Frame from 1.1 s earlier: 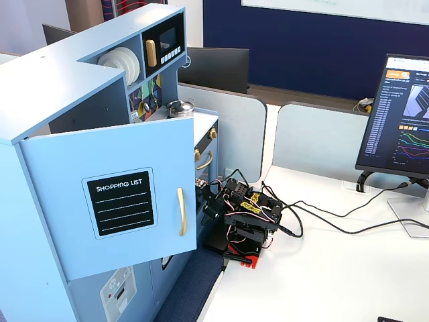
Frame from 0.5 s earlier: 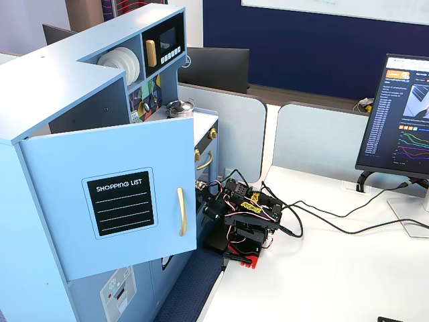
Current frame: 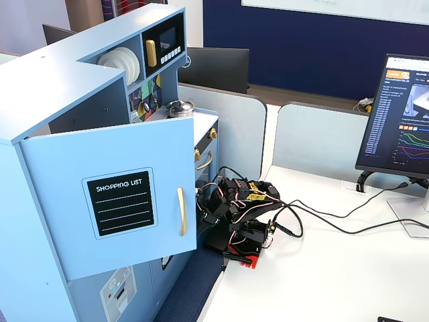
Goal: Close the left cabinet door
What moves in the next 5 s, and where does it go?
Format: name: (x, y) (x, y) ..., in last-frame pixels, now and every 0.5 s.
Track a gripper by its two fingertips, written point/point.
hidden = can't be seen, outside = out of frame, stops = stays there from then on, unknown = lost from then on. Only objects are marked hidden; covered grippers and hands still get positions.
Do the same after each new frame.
blue cabinet door with shopping list: (118, 197) (118, 197) (118, 197) (118, 197) (117, 196) (112, 188) (98, 177) (89, 173) stops
black robot gripper: (194, 233)/(197, 235) (198, 234)/(204, 239) (208, 235)/(216, 240) (205, 239)/(213, 245) (198, 245)/(206, 251) (178, 231)/(185, 239) (147, 204)/(151, 213) (134, 191)/(137, 199) (151, 197)/(152, 202) (177, 206)/(178, 208) (192, 214)/(194, 216)

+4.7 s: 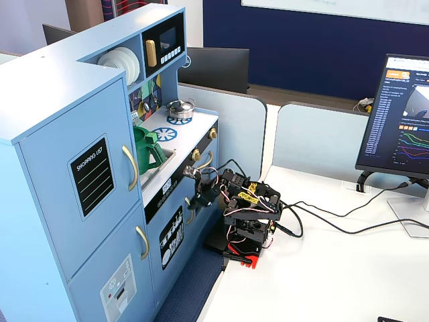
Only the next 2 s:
black robot gripper: (187, 208)/(188, 209) (196, 218)/(197, 220) (201, 224)/(202, 226) stops

